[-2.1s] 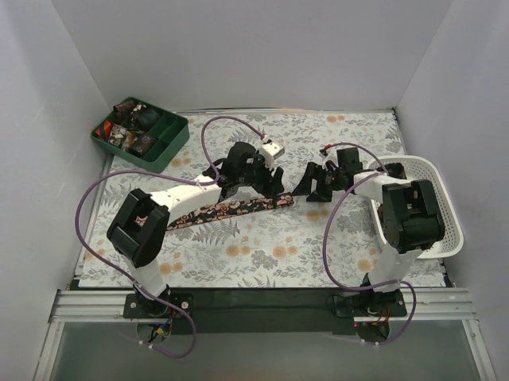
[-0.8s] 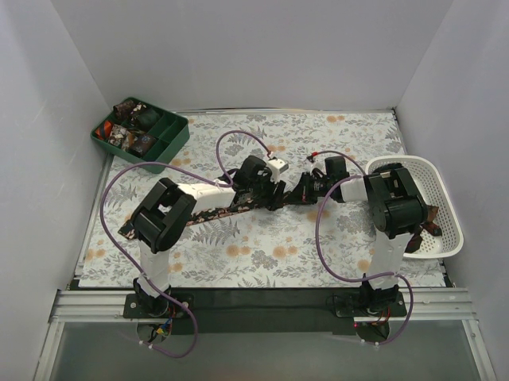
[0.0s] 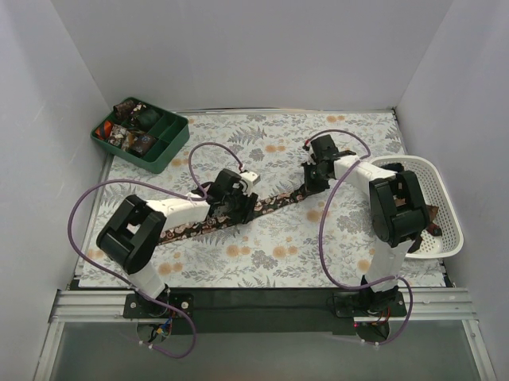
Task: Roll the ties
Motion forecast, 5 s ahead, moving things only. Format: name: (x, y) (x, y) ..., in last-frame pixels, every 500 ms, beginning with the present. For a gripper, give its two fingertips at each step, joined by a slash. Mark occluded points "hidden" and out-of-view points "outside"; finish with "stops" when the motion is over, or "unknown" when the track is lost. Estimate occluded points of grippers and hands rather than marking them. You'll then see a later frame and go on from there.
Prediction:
dark floral tie: (223, 221) (224, 226) (210, 231) (208, 230) (213, 226) (213, 226) (213, 226) (213, 226) (218, 223) (241, 210) (237, 211)
robot's left gripper: (243, 212)/(252, 218) (238, 221)/(251, 225) (213, 225)/(229, 224) (212, 220)/(229, 220) (231, 198)/(249, 198) (275, 192)/(283, 192) (271, 198)/(276, 199) (261, 203)/(266, 204) (256, 203)/(268, 205) (228, 207)/(244, 208) (217, 217)/(233, 218)
robot's right gripper: (305, 194)/(307, 194) (306, 192)/(308, 191) (290, 202)/(292, 200) (273, 208)/(282, 200) (280, 185)/(295, 178) (291, 186)/(305, 185) (282, 190)/(294, 190) (275, 193)/(284, 194) (280, 196)/(281, 196) (304, 179)/(306, 178) (288, 194)/(290, 190)

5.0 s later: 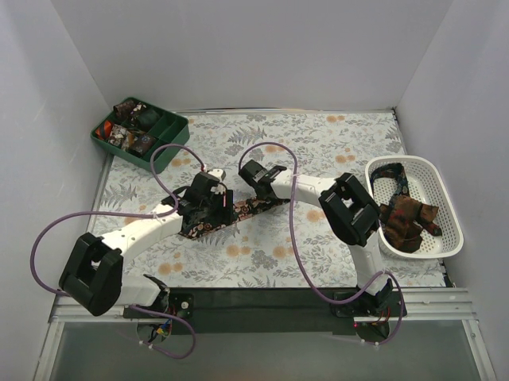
dark floral tie: (237, 211) (238, 211) (239, 210) (239, 210) (239, 210) (239, 210) (239, 210) (239, 210) (239, 210) (247, 207) (256, 202)
robot's left gripper: (217, 217)/(233, 218) (220, 212)/(237, 213) (265, 187)/(281, 188) (281, 195)/(289, 195) (280, 195)/(287, 196) (267, 199)/(278, 200) (222, 208)/(236, 210) (215, 214)/(223, 218) (216, 216)/(218, 217) (210, 215)/(222, 220) (212, 214)/(230, 220)
robot's right gripper: (287, 195)/(290, 190) (274, 197)/(286, 185) (301, 169)/(320, 165) (295, 183)/(308, 184) (289, 187)/(298, 189) (292, 191)/(293, 191) (292, 191)/(294, 191) (292, 191)/(293, 192) (293, 191)/(294, 191) (300, 185)/(302, 184) (303, 173)/(305, 171)

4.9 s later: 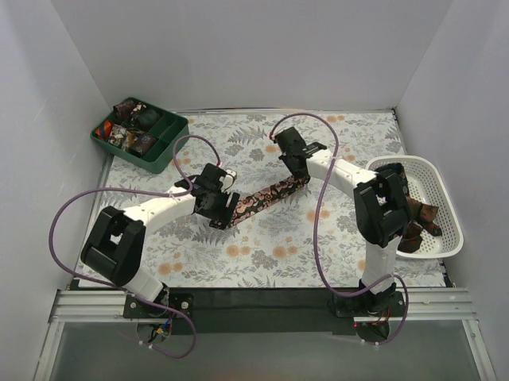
robot's left gripper: (211, 215)/(229, 221) (209, 216)/(228, 220) (212, 214)/(232, 216) (243, 186)/(262, 187) (286, 181)/(294, 182) (283, 189)/(289, 190) (269, 193)/(282, 194) (239, 210)/(249, 212) (245, 218)/(254, 220) (225, 218)/(242, 220) (211, 220)/(230, 221)
robot's right gripper: (304, 172)/(306, 170) (294, 184)/(296, 182) (279, 196)/(288, 187) (283, 172)/(302, 164) (298, 175)/(312, 176) (289, 184)/(298, 186) (288, 187)/(289, 188) (297, 181)/(299, 181) (295, 179)/(297, 178) (285, 186)/(287, 183) (270, 201)/(277, 192)

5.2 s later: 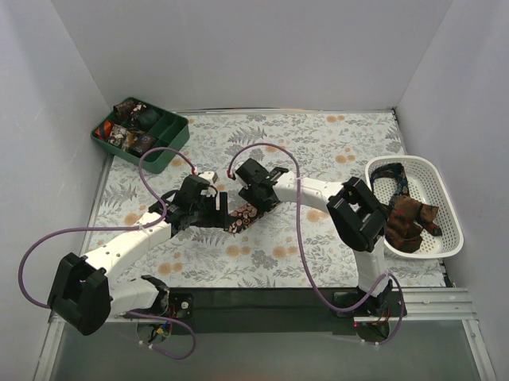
dark floral tie: (254, 210) (255, 209) (255, 209) (255, 209) (255, 209) (268, 199) (272, 196) stops
robot's left gripper: (210, 220)/(229, 221) (225, 203)/(245, 204) (269, 188)/(277, 189) (267, 200)/(273, 201) (257, 203)/(272, 205) (226, 215)/(243, 217) (217, 223)/(235, 224) (218, 222)/(236, 224) (247, 193)/(264, 194) (264, 199)/(273, 200) (262, 207)/(270, 207)
robot's right gripper: (263, 206)/(272, 194) (274, 180)/(292, 170) (277, 184)/(290, 183) (274, 192)/(282, 192) (276, 195)/(278, 195) (293, 181)/(297, 179) (280, 192)/(284, 188) (260, 207)/(271, 196) (283, 176)/(300, 171) (280, 185)/(291, 186) (275, 193)/(280, 193)

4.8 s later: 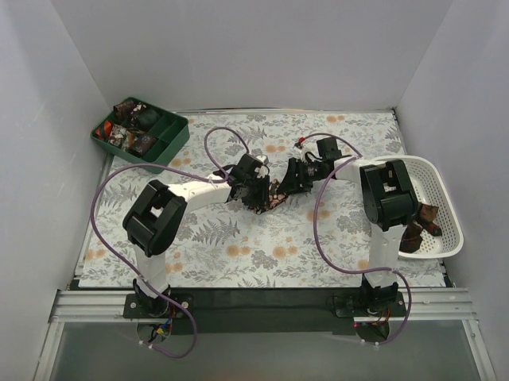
dark floral tie: (270, 196) (272, 196) (280, 179) (273, 190) (266, 197) (253, 197) (266, 203) (275, 206) (280, 206) stops
robot's left gripper: (262, 205)/(270, 206) (258, 208)/(271, 208) (220, 217)/(240, 219) (208, 226)/(228, 228) (204, 227)/(224, 227) (203, 228)/(223, 227) (203, 221)/(223, 220) (208, 221)/(229, 221) (236, 196)/(257, 213) (216, 186)/(239, 197) (193, 202)/(217, 206)
robot's right gripper: (277, 191)/(285, 192) (277, 193)/(279, 193) (285, 178)/(288, 176) (279, 185)/(282, 183) (269, 195)/(273, 191) (256, 193)/(261, 190) (269, 198)/(275, 197) (283, 206)/(293, 209) (291, 194)/(318, 198) (282, 204)/(298, 184) (277, 215)/(283, 190)

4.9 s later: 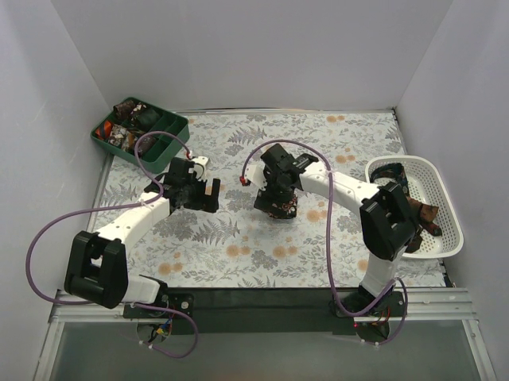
robot's left gripper: (194, 202)/(218, 206) (194, 202)/(218, 206) (195, 203)/(218, 207) (198, 200)/(222, 207) (253, 188)/(278, 202) (277, 206)/(297, 222) (271, 199)/(290, 213) (267, 199)/(285, 212) (265, 200)/(273, 205) (227, 180)/(236, 183) (154, 117)/(164, 119)
robot's right gripper: (276, 215)/(283, 189) (282, 219)/(287, 195) (284, 218)/(286, 208) (272, 217)/(283, 195) (335, 176)/(364, 182) (343, 199)/(368, 214) (340, 203)/(364, 218) (340, 204)/(363, 219) (339, 204)/(362, 220) (337, 203)/(360, 218) (329, 201)/(350, 213)

